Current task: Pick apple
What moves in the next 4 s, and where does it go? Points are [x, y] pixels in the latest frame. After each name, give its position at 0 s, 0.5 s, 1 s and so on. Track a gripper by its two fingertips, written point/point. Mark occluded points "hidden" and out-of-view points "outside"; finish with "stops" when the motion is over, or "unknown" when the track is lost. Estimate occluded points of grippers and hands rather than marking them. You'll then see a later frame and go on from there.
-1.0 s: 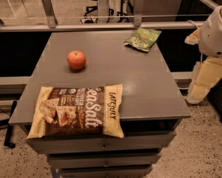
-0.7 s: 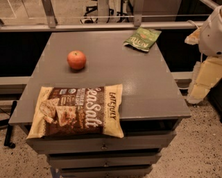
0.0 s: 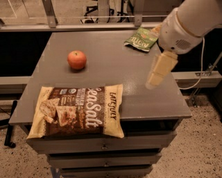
robot gripper: [150, 86]/[150, 32] [126, 75]/[129, 28] [122, 75]/[127, 28] [101, 68]/[112, 28] [86, 67]/[100, 33] [77, 70]/[91, 39] [71, 73]/[85, 43] [69, 68]/[78, 49] [70, 64]/[76, 49]

